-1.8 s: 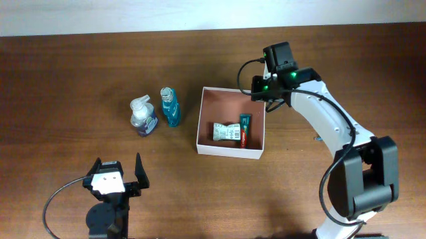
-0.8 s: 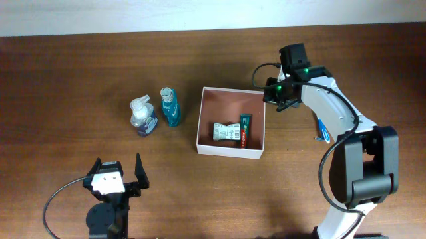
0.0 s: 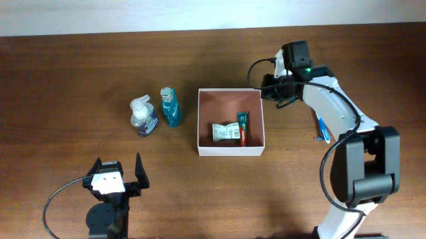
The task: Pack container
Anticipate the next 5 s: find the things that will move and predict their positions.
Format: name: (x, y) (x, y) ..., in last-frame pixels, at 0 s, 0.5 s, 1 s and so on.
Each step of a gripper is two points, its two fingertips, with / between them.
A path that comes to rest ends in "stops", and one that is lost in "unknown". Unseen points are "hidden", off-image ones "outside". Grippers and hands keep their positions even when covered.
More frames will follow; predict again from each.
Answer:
blue and white toothbrush: (319, 117) (319, 117) (319, 117) (319, 117) (319, 117) (319, 117) (318, 116) (315, 113) (303, 94) (274, 88) (259, 105)
robot's right gripper: (266, 92)/(266, 92) (327, 106)/(327, 106) (330, 110)/(340, 111) (321, 124)/(332, 126) (311, 116)/(323, 116) (312, 113)/(323, 111) (315, 119)/(320, 118) (315, 114)/(315, 114) (301, 88)/(301, 88) (271, 90)/(271, 90) (250, 109)/(250, 109)

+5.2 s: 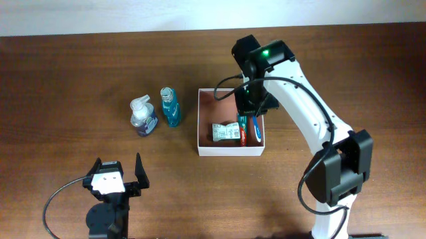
blue and white toothbrush: (253, 112) (248, 118) (249, 119) stops
blue disposable razor: hidden hidden hidden hidden hidden (322, 125) (322, 125) (322, 125) (318, 124) (316, 124) (293, 97)
robot's right gripper: (250, 115)/(250, 115) (245, 118)/(245, 118) (243, 120)/(243, 120) (238, 121)/(249, 120) (261, 100)/(275, 98) (307, 101)/(324, 102) (313, 118)/(333, 118) (310, 129)/(324, 129) (311, 131)/(320, 131) (315, 132)/(315, 132) (299, 96)/(299, 96)

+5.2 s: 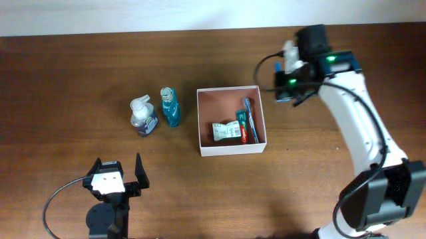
blue disposable razor: (280, 83) (252, 101) (243, 117) (242, 124) stops
robot's left gripper: (101, 159)/(137, 154) (101, 159)/(137, 154) (101, 159)/(137, 154) (101, 159)/(137, 154) (101, 159)/(137, 154) (101, 159)/(137, 154) (110, 157)/(146, 156) (108, 134)/(145, 135) (125, 102)/(158, 102) (127, 97)/(157, 100) (154, 82)/(181, 89)
robot's right gripper: (276, 91)/(276, 91) (247, 109)/(247, 109) (244, 125)/(245, 124) (237, 112)/(249, 110) (288, 95)/(319, 100) (306, 94)/(338, 103) stops

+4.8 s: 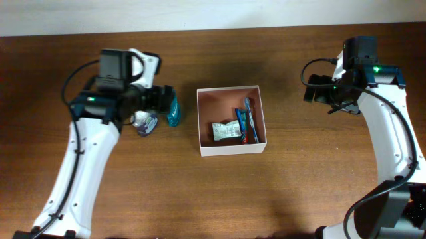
teal mouthwash bottle: (170, 108) (170, 108) (170, 108) (170, 108) (170, 108) (170, 107) (168, 106) (173, 82) (191, 84) (209, 89) (214, 91)
robot's left gripper: (145, 87)/(175, 94) (155, 81)/(178, 86) (160, 88)/(182, 91) (159, 89)/(177, 92) (159, 90)/(176, 93) (162, 92)/(172, 93) (162, 90)/(171, 91) (163, 66)/(173, 68) (187, 70)/(194, 76) (215, 77)/(219, 86) (219, 81)/(221, 90)

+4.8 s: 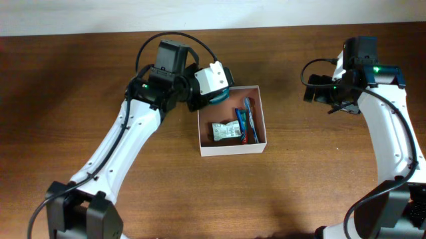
robot's left gripper: (218, 81)/(221, 90) (217, 83)/(220, 92) (215, 83)/(218, 96) (213, 74)/(220, 97) (208, 59)/(221, 87) (174, 44)/(203, 63) (120, 91)/(155, 97) (132, 104)/(157, 112) (131, 105)/(153, 112) (137, 105)/(150, 109) (140, 105)/(148, 107)

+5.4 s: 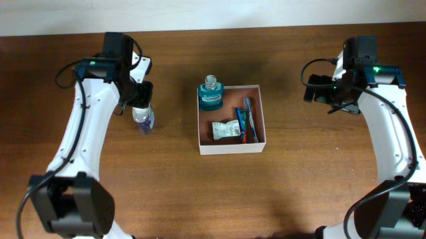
clear soap pump bottle: (142, 114) (168, 118) (194, 120) (211, 119) (213, 119) (208, 127) stops
robot's left gripper: (137, 98)/(146, 99) (163, 94)/(170, 95) (198, 96)/(205, 97) (214, 95)/(221, 97) (216, 91)/(223, 93) (211, 101)/(217, 103) (208, 109)/(214, 110) (201, 116)/(215, 120) (201, 110)/(219, 116) (117, 98)/(148, 92) (110, 103)/(146, 96)

